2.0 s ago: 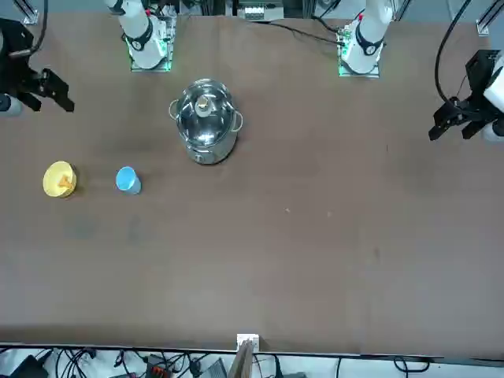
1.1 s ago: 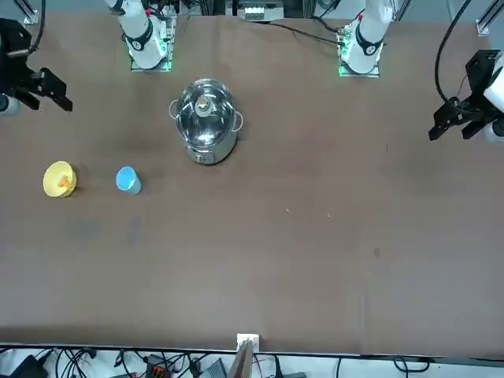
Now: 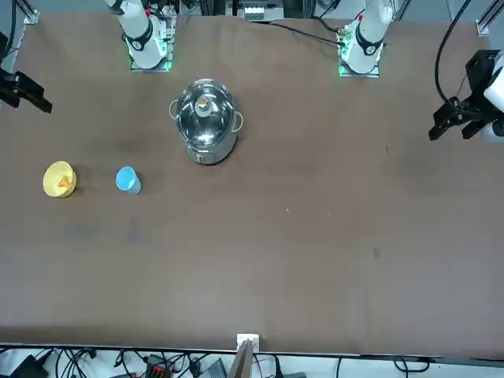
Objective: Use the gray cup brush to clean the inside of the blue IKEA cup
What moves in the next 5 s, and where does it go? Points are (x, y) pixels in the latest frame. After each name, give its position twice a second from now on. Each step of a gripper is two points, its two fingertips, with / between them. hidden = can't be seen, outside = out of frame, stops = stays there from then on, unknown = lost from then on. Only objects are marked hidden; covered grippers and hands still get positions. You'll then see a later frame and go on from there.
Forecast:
left gripper: (50, 111)/(17, 107) (52, 112)/(18, 107) (49, 131)/(21, 126) (56, 157)/(35, 151) (71, 183)/(57, 177) (83, 191)/(69, 185) (78, 191)/(65, 184) (74, 189)/(62, 182) (72, 187)/(61, 180) stops

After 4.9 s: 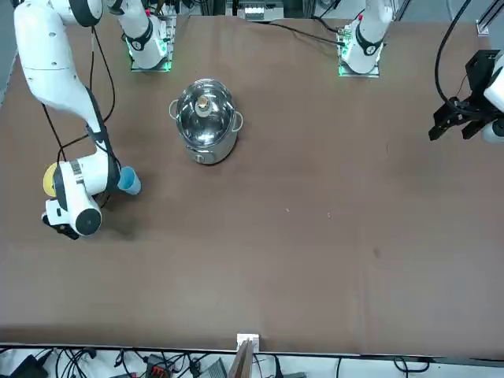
cup brush with orange sponge: hidden hidden hidden hidden hidden hidden hidden hidden (106, 175) (113, 174) (121, 174)
left gripper: (69, 185)/(63, 181) (68, 185)/(64, 182) (68, 185)/(64, 182) (68, 185)/(64, 182) (68, 187)/(63, 184) (66, 190)/(61, 186) (64, 191)/(59, 188) (72, 188)/(68, 184) (97, 177)/(95, 172) (111, 172)/(109, 167) (121, 169)/(120, 163)

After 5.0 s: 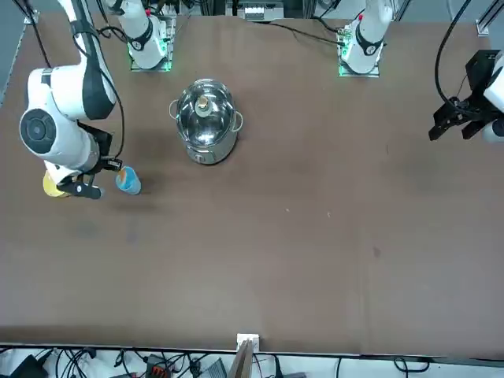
cup brush with orange sponge: (121, 174) (124, 174) (124, 177) (122, 180) (127, 182) (130, 180) (128, 176) (124, 176) (123, 181) (128, 184) (131, 182)
left gripper: (121, 169)/(120, 163) (124, 169)/(122, 164) (124, 171)/(122, 166) (123, 175)/(122, 170) (127, 179)/(126, 174) (130, 178)/(129, 173) (128, 175)/(126, 170) (123, 176)/(122, 170) (122, 182)/(121, 176) (128, 186)/(127, 181) (131, 185)/(131, 179)

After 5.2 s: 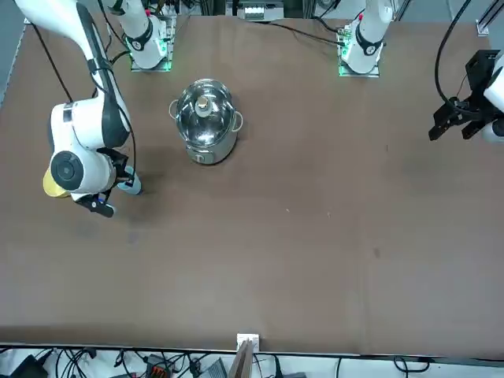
left gripper: (132, 183)/(131, 177) (128, 180)/(128, 175) (127, 185)/(127, 180) (126, 190)/(126, 184) (129, 192)/(129, 186) (135, 191)/(135, 185) (131, 187)/(131, 182) (126, 187)/(125, 181) (124, 188)/(123, 183) (125, 193)/(124, 188) (126, 193)/(125, 188)

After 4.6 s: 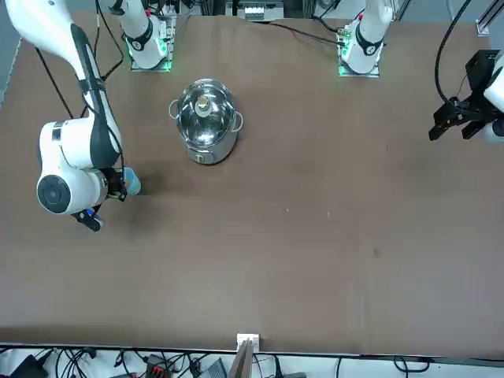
left gripper: (125, 195)/(124, 189) (126, 193)/(125, 187) (128, 191)/(126, 185) (127, 191)/(126, 186) (126, 195)/(125, 189) (126, 197)/(125, 192) (129, 196)/(128, 191) (118, 188)/(116, 183) (99, 183)/(96, 178) (88, 182)/(84, 178) (80, 182)/(76, 179)

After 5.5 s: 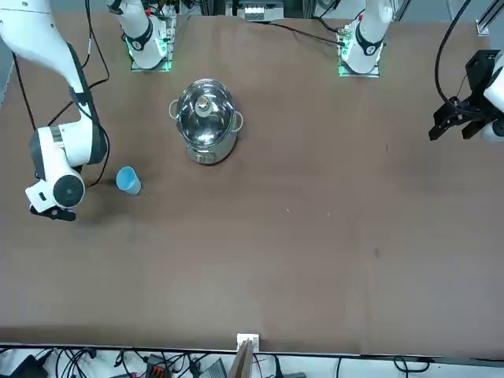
left gripper: (72, 182)/(68, 180) (68, 182)/(64, 180) (68, 183)/(63, 180) (69, 183)/(63, 180) (74, 184)/(62, 180) (85, 187)/(71, 181) (91, 194)/(74, 189) (91, 202)/(70, 198) (88, 200)/(62, 196) (83, 192)/(51, 188) (75, 181)/(43, 176)

